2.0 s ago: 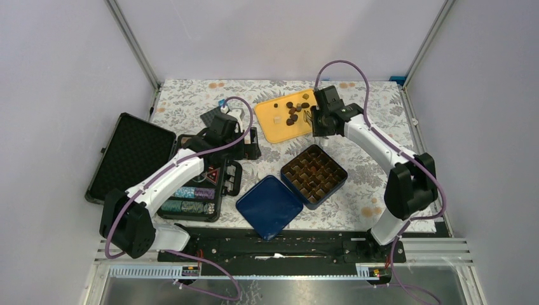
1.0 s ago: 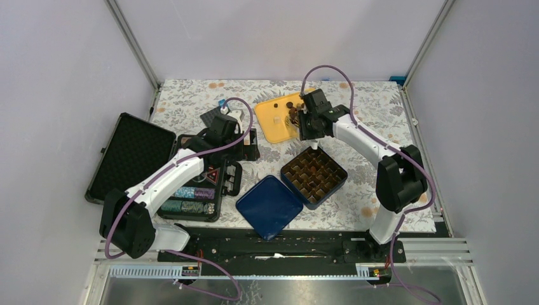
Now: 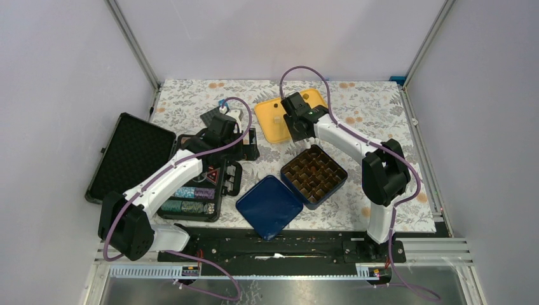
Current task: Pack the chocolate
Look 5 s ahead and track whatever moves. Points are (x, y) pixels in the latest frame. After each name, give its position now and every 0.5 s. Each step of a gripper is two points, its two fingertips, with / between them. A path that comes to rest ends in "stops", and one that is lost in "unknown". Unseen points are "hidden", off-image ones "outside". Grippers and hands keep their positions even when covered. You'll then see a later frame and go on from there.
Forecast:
metal tongs: (299, 136) (300, 135) (303, 133) (309, 137) (324, 160) (331, 175) (335, 186) (339, 197) (337, 186) (334, 171) (324, 154)
dark round chocolate: hidden hidden hidden (297, 121) (308, 145) (311, 162) (312, 175) (314, 188) (314, 192) stops
robot's left gripper: (235, 154)/(259, 154) (235, 154)/(258, 154) (235, 154)/(258, 154) (235, 154)/(258, 154) (237, 149)/(260, 149) (235, 144)/(259, 143) stops
robot's right gripper: (297, 137)/(305, 134) (297, 138)/(304, 135) (297, 134)/(305, 132) (307, 137)/(315, 134) (324, 163)/(332, 160) (332, 187)/(340, 185) (340, 199)/(348, 197) (341, 204)/(349, 202) (340, 205)/(349, 202) (343, 203)/(347, 202) (329, 150)/(334, 149)

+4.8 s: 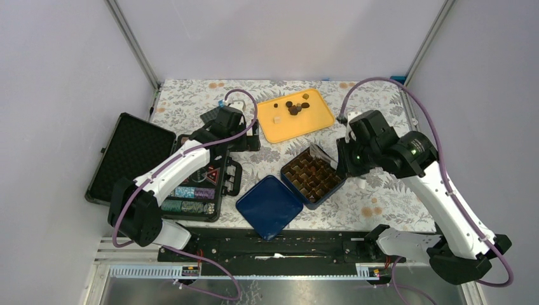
metal tongs: (332, 162) (313, 143) (295, 127) (287, 129) (285, 132) (287, 133) (293, 130) (308, 153) (319, 178) (316, 180) (313, 180)
white square chocolate: (276, 120) (276, 120) (276, 120) (276, 120) (276, 120) (276, 117) (278, 111) (286, 134) (294, 163) (290, 166) (288, 171)
robot's left gripper: (236, 145)/(259, 145) (235, 145)/(259, 143) (221, 144)/(245, 139) (222, 147)/(246, 144) (221, 146)/(245, 143) (221, 147)/(245, 145) (221, 147)/(245, 145) (226, 145)/(249, 142) stops
robot's right gripper: (338, 171)/(343, 170) (309, 135)/(314, 134) (294, 133)/(302, 131) (288, 137)/(297, 134) (284, 137)/(294, 134) (284, 140)/(289, 138) (293, 136)/(299, 134) (320, 173)/(326, 171) (320, 184)/(326, 182) (318, 187)/(323, 185) (316, 187)/(323, 184)

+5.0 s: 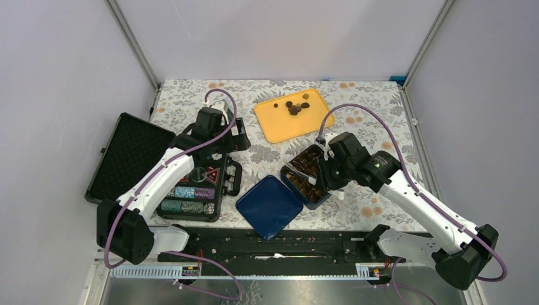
metal tongs: (313, 180) (317, 155) (320, 127) (319, 111) (316, 103) (314, 104) (313, 106) (314, 109) (314, 112) (317, 113) (319, 112)
robot's right gripper: (316, 187)/(323, 184) (320, 169)/(324, 167) (325, 136)/(330, 135) (320, 118)/(324, 118) (313, 106)/(319, 106) (310, 109)/(319, 108) (312, 111)/(320, 109) (312, 114)/(319, 112) (313, 115)/(319, 114) (315, 119)/(322, 118) (315, 120)/(321, 118)

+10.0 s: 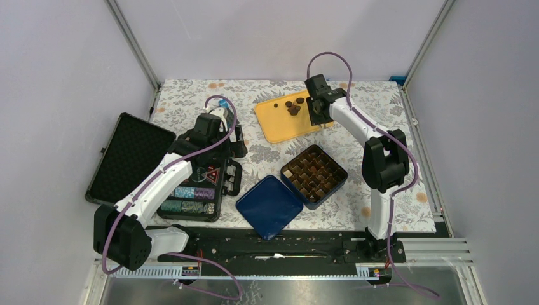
metal tongs: (318, 115) (319, 115) (327, 115) (344, 142) (353, 169) (355, 178) (356, 179) (357, 179) (350, 164) (332, 138) (314, 128)
caramel square chocolate: hidden hidden hidden (331, 129) (338, 155) (341, 166) (343, 167) (342, 170) (341, 174) stops
robot's right gripper: (317, 123)/(325, 122) (318, 123)/(324, 122) (324, 124)/(331, 123) (344, 147)/(352, 146) (352, 181)/(359, 180) (353, 183)/(361, 183) (355, 183)/(363, 183) (354, 183)/(363, 183) (355, 173)/(360, 172) (325, 140)/(330, 139) (310, 136)/(317, 135)

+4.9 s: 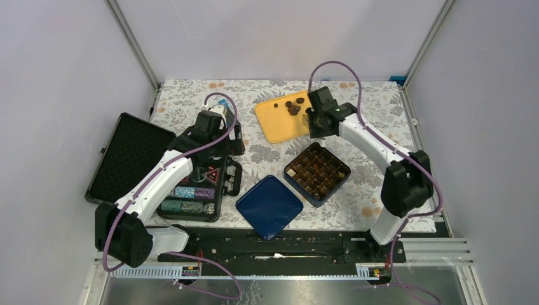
metal tongs: (315, 129) (308, 126) (302, 123) (303, 122) (305, 122) (311, 136) (320, 155) (323, 165) (322, 169) stops
dark chocolate piece: (294, 112) (293, 111) (293, 110) (293, 110) (292, 109) (297, 122) (303, 142) (306, 152) (303, 156) (302, 159) (302, 161)
robot's right gripper: (312, 135)/(318, 134) (303, 132)/(311, 130) (299, 129)/(308, 127) (299, 129)/(306, 128) (302, 125)/(309, 124) (311, 136)/(319, 135) (325, 160)/(333, 158) (324, 171)/(331, 169) (322, 173)/(330, 171) stops

